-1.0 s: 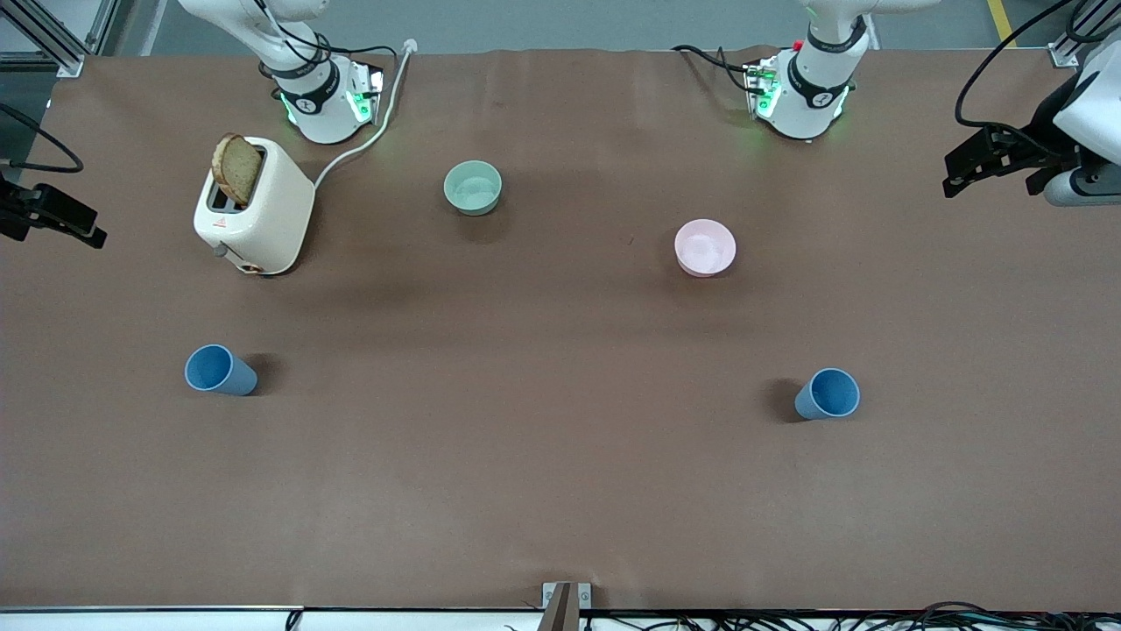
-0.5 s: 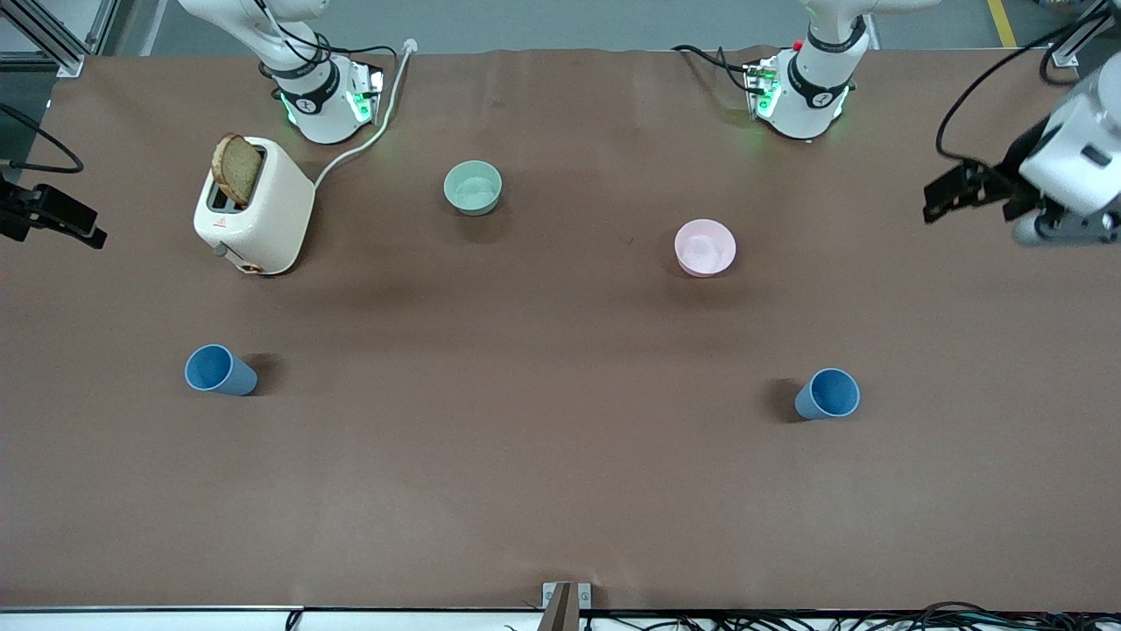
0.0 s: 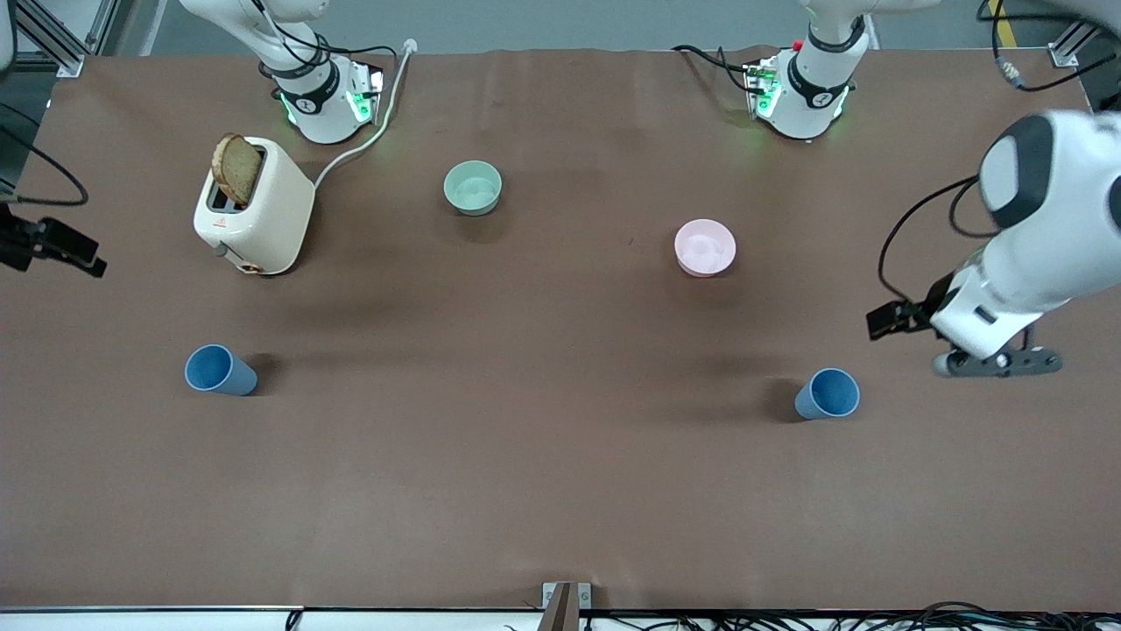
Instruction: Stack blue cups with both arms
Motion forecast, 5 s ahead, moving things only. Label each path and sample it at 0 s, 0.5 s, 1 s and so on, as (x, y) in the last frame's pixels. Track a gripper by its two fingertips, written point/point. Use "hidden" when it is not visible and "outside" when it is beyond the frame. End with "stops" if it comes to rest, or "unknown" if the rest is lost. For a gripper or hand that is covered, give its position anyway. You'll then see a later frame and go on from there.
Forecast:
blue cup: (221, 370) (221, 370) (221, 370) (221, 370) (221, 370) (220, 369) (246, 358) (330, 325) (414, 293) (487, 276) (533, 280)
blue cup: (829, 394) (829, 394) (824, 394) (763, 384) (613, 343) (556, 317) stops
robot's left gripper: (874, 335)/(935, 333) (846, 388)/(893, 385) (838, 392)/(855, 391) (782, 386)/(785, 386) (611, 329)/(613, 328) (571, 313)/(578, 311) (598, 338)/(642, 323) (800, 317)/(870, 300) (911, 273)/(987, 271) (914, 228)/(988, 229) (903, 227)/(974, 228)
robot's right gripper: (30, 264)/(99, 270) (73, 320)/(133, 325) (115, 355)/(169, 360) (146, 371)/(196, 376) (174, 364)/(214, 367) (195, 366)/(204, 367) (197, 367)/(199, 367) (236, 340)/(239, 341) (384, 297)/(387, 298) (468, 272)/(470, 272) (506, 279)/(509, 279)

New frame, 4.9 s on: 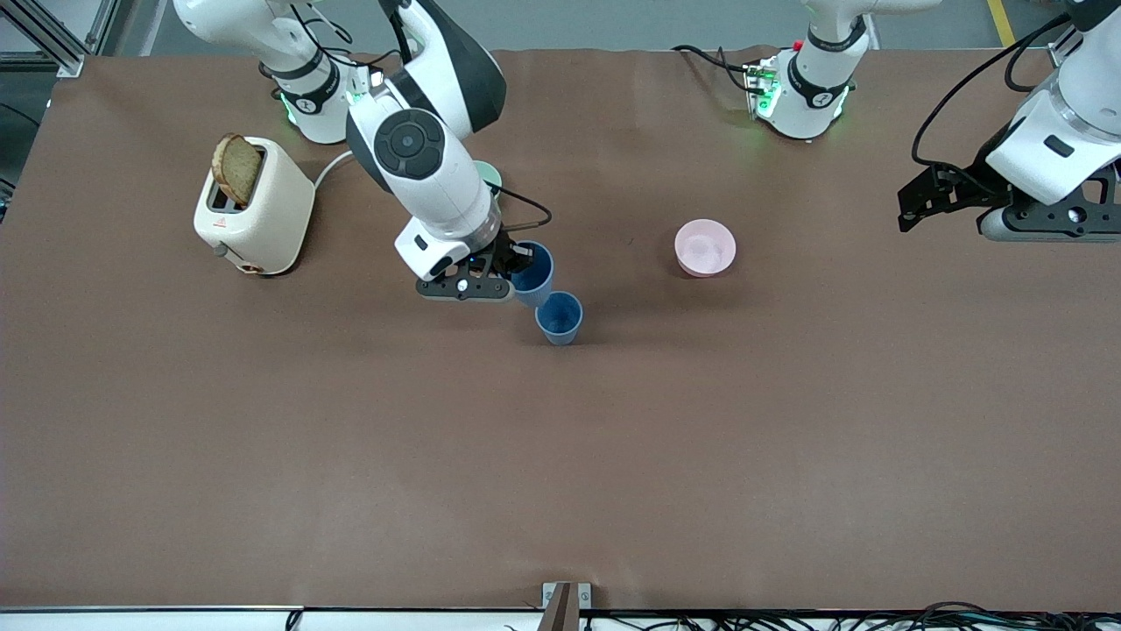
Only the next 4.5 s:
blue cup: (531, 275) (540, 293) (555, 300) (557, 305) stops
robot's right gripper: (504, 274)/(507, 274) (514, 293)/(516, 293) (529, 298)/(532, 298) (532, 301)/(537, 301) (505, 309)/(543, 310) (325, 317)/(380, 329) (195, 318)/(252, 334) (91, 279)/(155, 289) (29, 221)/(99, 230) outside/(29, 193)

